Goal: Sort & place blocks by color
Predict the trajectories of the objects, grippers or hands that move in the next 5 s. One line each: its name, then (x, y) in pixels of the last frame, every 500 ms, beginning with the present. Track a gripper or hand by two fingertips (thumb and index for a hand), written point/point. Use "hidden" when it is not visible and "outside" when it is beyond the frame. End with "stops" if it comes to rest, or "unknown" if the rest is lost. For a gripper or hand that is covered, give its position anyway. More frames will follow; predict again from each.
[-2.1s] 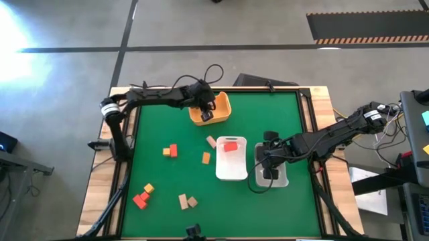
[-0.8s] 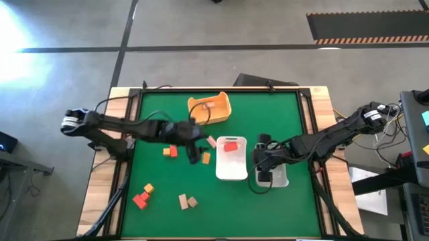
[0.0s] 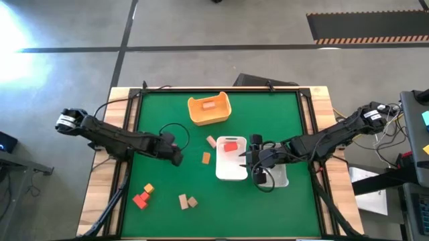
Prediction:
orange cube: hidden hidden hidden hidden hidden (219, 153) (218, 150) (224, 150) (229, 151) (229, 153) (231, 155)
robot's left gripper: (168, 151)/(177, 155) (165, 149)/(173, 153) (164, 150)/(171, 153) (169, 148)/(173, 151) (191, 140)/(195, 144) (217, 152)/(218, 158) (215, 148)/(216, 154) (222, 147)/(222, 153) (227, 149)/(228, 155) (227, 149)/(228, 154) (224, 147)/(226, 159)
robot's right gripper: (240, 165)/(240, 157) (240, 165)/(239, 158) (241, 166)/(240, 158) (239, 167)/(238, 159) (232, 166)/(232, 158) (230, 163)/(230, 153) (228, 157)/(229, 146) (227, 157)/(228, 145) (228, 158)/(228, 147) (228, 155)/(228, 150) (228, 157)/(228, 152)

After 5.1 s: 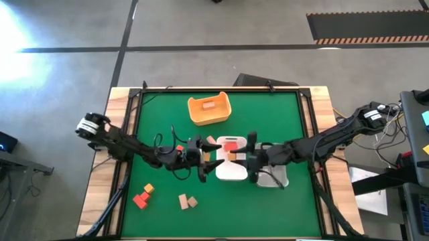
orange cube: (232, 156) hidden hidden hidden hidden hidden hidden hidden (269, 171) stops
red rectangular block: (178, 151) (178, 151) (178, 151) (178, 151) hidden (178, 151) (179, 151) (184, 148) (206, 151) (219, 161) (221, 162)
robot's left gripper: (221, 147)/(224, 159) (214, 141)/(218, 154) (214, 141)/(218, 153) (210, 146)/(215, 157) (180, 145)/(190, 151) (174, 147)/(182, 152) (175, 149)/(182, 155) (179, 149)/(183, 152) (211, 149)/(213, 154) (219, 159)/(220, 165) (220, 159)/(222, 165)
robot's right gripper: (231, 159)/(231, 153) (262, 160)/(262, 155) (266, 169)/(266, 162) (265, 171)/(265, 161) (263, 170)/(264, 161) (262, 170)/(263, 161) (261, 170)/(261, 160) (261, 166)/(261, 156) (234, 168)/(233, 156) (222, 165)/(222, 153) (221, 167)/(220, 157)

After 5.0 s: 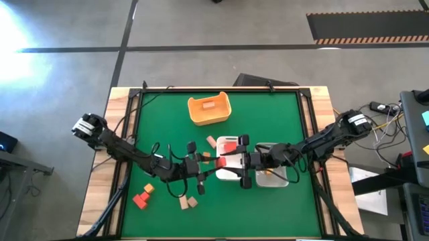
red rectangular block: (221, 162) (221, 163) (223, 162) (232, 156) (228, 156) stops
robot's left gripper: (220, 159)/(222, 165) (220, 159)/(222, 166) (216, 153)/(221, 168) (207, 150)/(212, 165) (207, 150)/(212, 165) (204, 149)/(211, 162) (206, 141)/(214, 152) (208, 141)/(215, 153) (208, 144)/(213, 157) (201, 145)/(207, 157) (207, 149)/(212, 161)
robot's right gripper: (221, 166)/(220, 156) (221, 166)/(220, 159) (220, 164)/(220, 158) (231, 161)/(231, 156) (226, 168)/(226, 159) (231, 167)/(231, 159) (235, 163)/(234, 154) (244, 157)/(243, 147) (247, 158)/(246, 148) (244, 160)/(242, 150) (243, 160)/(241, 150)

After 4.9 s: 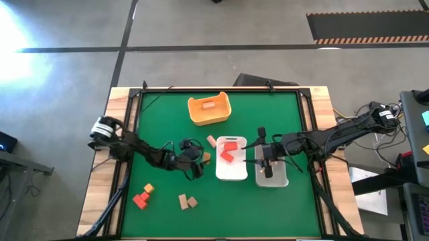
human hand: outside outside outside outside outside outside outside (60, 40)/(66, 44) (18, 131)/(24, 135) outside outside
robot's left gripper: (206, 149)/(211, 160) (208, 150)/(212, 159) (209, 153)/(209, 155) (199, 149)/(199, 149) (206, 151)/(206, 152) (209, 152)/(210, 152) (211, 151)/(211, 152) (210, 153)/(211, 153) (210, 153)/(211, 153) (210, 148)/(211, 156) (209, 147)/(211, 158)
robot's right gripper: (243, 160)/(242, 150) (243, 160)/(241, 150) (243, 160)/(241, 150) (243, 160)/(241, 150) (233, 162)/(232, 152) (214, 161)/(214, 145) (205, 162)/(205, 148) (205, 158)/(205, 152) (205, 158)/(205, 152) (207, 159)/(207, 153) (220, 160)/(220, 155)

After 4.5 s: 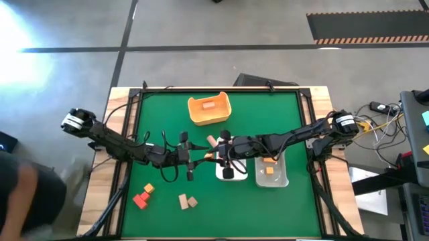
orange rectangular block: (209, 155) hidden hidden hidden (262, 160) stops
robot's left gripper: (210, 148)/(211, 156) (209, 147)/(211, 158) (209, 147)/(211, 158) (209, 146)/(211, 157) (209, 145)/(211, 156) (209, 146)/(211, 156) (203, 147)/(207, 153) (168, 183)/(171, 186) (182, 198)/(184, 203) (180, 192)/(183, 201) (168, 181)/(175, 189)
robot's right gripper: (207, 159)/(207, 153) (220, 160)/(220, 155) (253, 156)/(254, 151) (266, 159)/(267, 151) (256, 157)/(258, 146) (238, 151)/(239, 140) (246, 150)/(246, 140) stops

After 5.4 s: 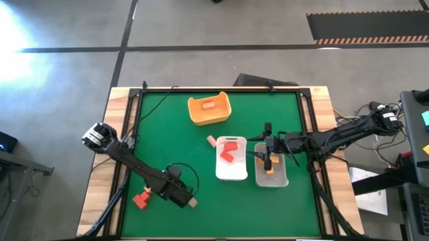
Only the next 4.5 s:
tan rectangular block: hidden hidden hidden hidden (188, 158) (200, 123) (205, 110) (205, 112) (205, 114) hidden
robot's left gripper: (171, 189)/(180, 192) (164, 191)/(173, 194) (165, 188)/(175, 191) (169, 189)/(174, 191) (188, 158)/(191, 161) (211, 121)/(212, 127) (206, 95)/(208, 99) (203, 98)/(205, 105) (206, 99)/(207, 108) (209, 120)/(208, 129)
robot's right gripper: (246, 151)/(246, 141) (246, 152)/(246, 142) (246, 152)/(246, 142) (246, 152)/(246, 142) (244, 147)/(245, 137) (243, 122)/(246, 112) (248, 103)/(253, 94) (248, 104)/(253, 95) (246, 112)/(251, 104) (243, 126)/(246, 118)

